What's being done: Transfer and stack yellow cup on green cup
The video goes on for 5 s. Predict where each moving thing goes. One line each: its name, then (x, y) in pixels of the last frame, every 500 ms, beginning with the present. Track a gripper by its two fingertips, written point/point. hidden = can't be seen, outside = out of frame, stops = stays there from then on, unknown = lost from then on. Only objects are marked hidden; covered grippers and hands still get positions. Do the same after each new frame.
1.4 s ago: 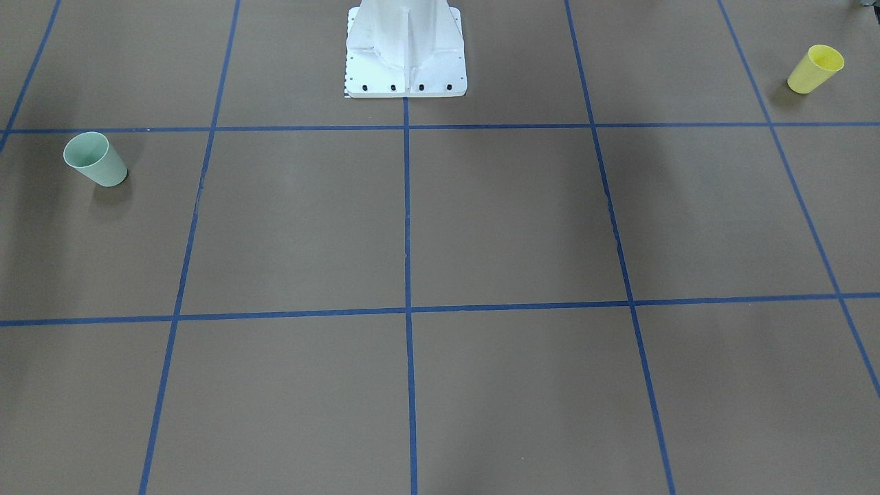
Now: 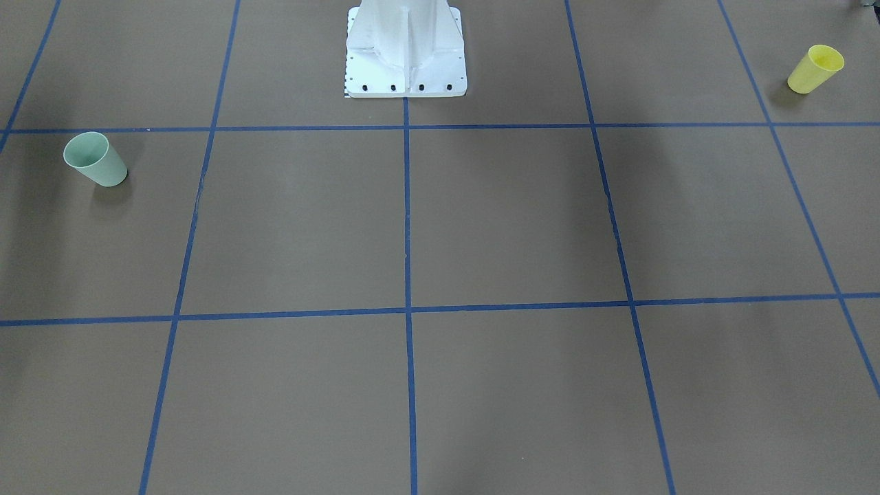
robot's left gripper: outside outside outside/(863, 173) outside/(839, 180) (830, 178)/(798, 206) (822, 161)/(806, 201) (814, 112)/(821, 153) (800, 70)/(822, 104) (789, 61)/(818, 89) (792, 63)/(820, 90) (798, 62)/(826, 89)
robot's right gripper: outside outside outside outside outside outside (19, 231)/outside (36, 234)/outside (40, 234)/outside stops

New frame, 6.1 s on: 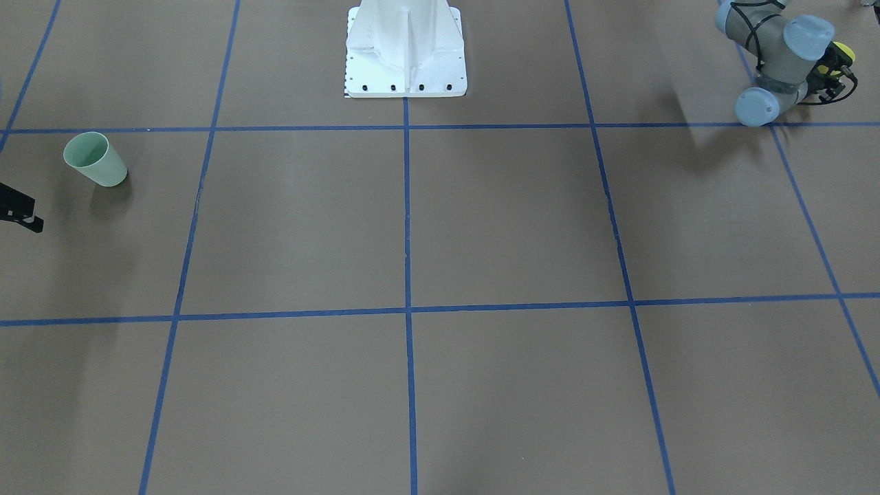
yellow cup: (828, 65) hidden hidden hidden (863, 217) (774, 248) (686, 279) (556, 267) (454, 251) (401, 247) (386, 252)
robot's left gripper: (817, 54)/(841, 75) (843, 44)/(862, 65) outside outside outside (833, 262)/(806, 277) (699, 287)/(662, 291) (543, 277)/(505, 269) (451, 262)/(417, 245) (412, 272)/(381, 251) (397, 277)/(367, 254)
robot's right gripper: (49, 233)/outside (55, 237)/(2, 248) (60, 241)/(6, 251) (63, 245)/(10, 253) (63, 247)/(11, 253) (64, 252)/(12, 257) (68, 259)/(16, 265) (97, 271)/(43, 279) (201, 270)/(146, 279) (291, 249)/(237, 258) (347, 236)/(295, 242)

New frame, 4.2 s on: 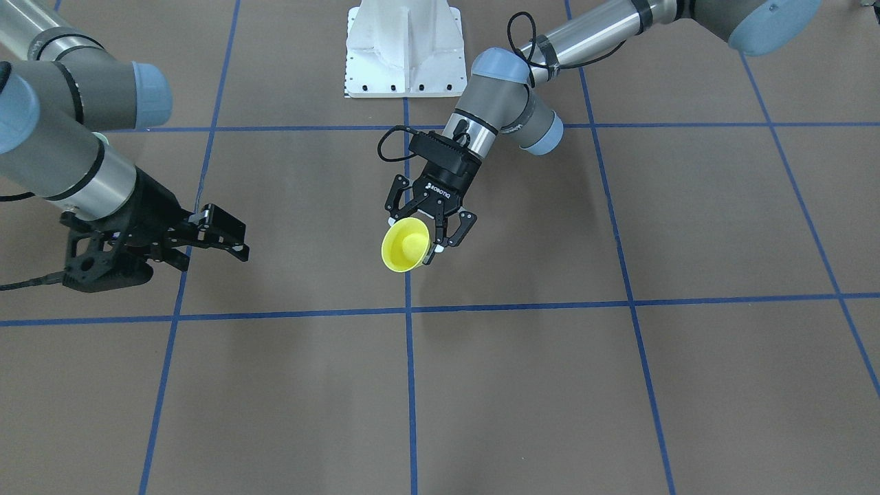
yellow cup: (408, 243) (394, 249) (385, 252) stops
robot's left gripper: (425, 264)/(393, 245) (400, 277)/(370, 255) (397, 275)/(366, 252) (398, 272)/(367, 249) (396, 269)/(365, 247) (397, 270)/(367, 247) stops
robot's right gripper: (244, 263)/(190, 272) (319, 238)/(266, 246) (366, 241)/(313, 245) (378, 260)/(331, 260) (384, 268)/(346, 268) (385, 265)/(352, 265) (388, 260)/(357, 262) (385, 260)/(356, 261) (383, 260)/(360, 261) (380, 260)/(363, 261) (372, 260)/(370, 260)

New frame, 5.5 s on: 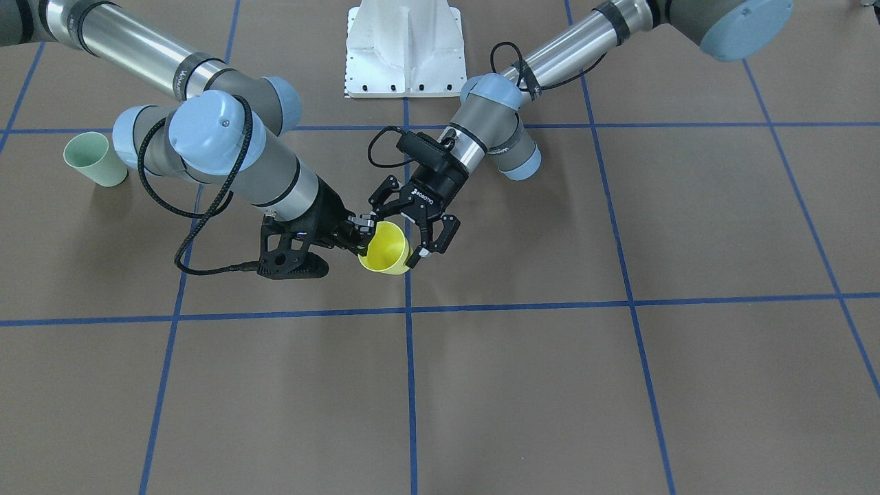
yellow cup: (386, 249) (303, 246) (220, 244) (143, 226) (83, 168) (49, 132) (59, 136) (66, 133) stops
robot's left gripper: (406, 266)/(369, 238) (406, 265)/(368, 237) (409, 269)/(370, 240) (471, 329)/(420, 307) (540, 382)/(481, 367) stops
robot's right gripper: (369, 257)/(368, 257) (348, 256)/(347, 256) (240, 274)/(239, 273) (106, 226)/(105, 225) (26, 153)/(25, 153) (31, 134)/(29, 134) (41, 140)/(40, 140) (49, 137)/(48, 137) stops

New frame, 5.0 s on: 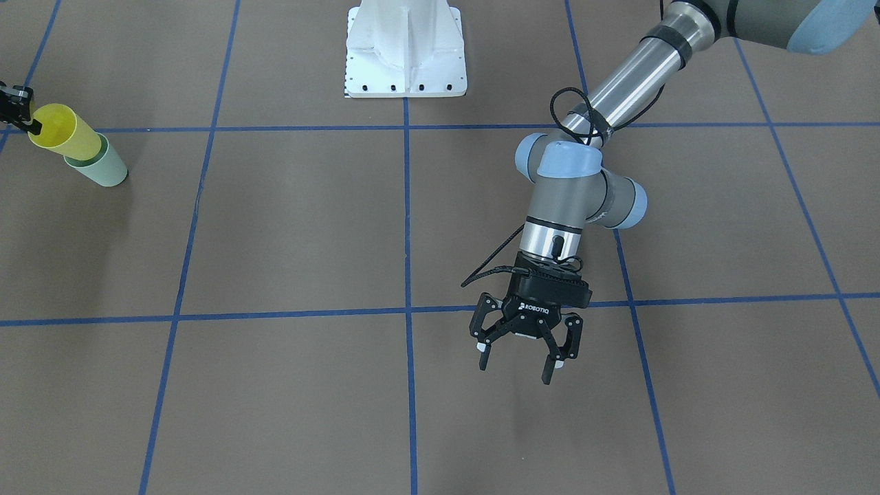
yellow cup: (66, 132) (76, 140) (85, 149) stops
robot's left gripper: (541, 381)/(484, 368) (541, 381)/(483, 368) (560, 388)/(503, 376) (643, 405)/(585, 399) (767, 396)/(701, 389) outside/(825, 331) outside outside outside outside outside
robot's right gripper: (50, 136)/(48, 136) (58, 137)/(44, 138) (75, 146)/(29, 150) (56, 218)/outside outside outside outside outside outside outside outside

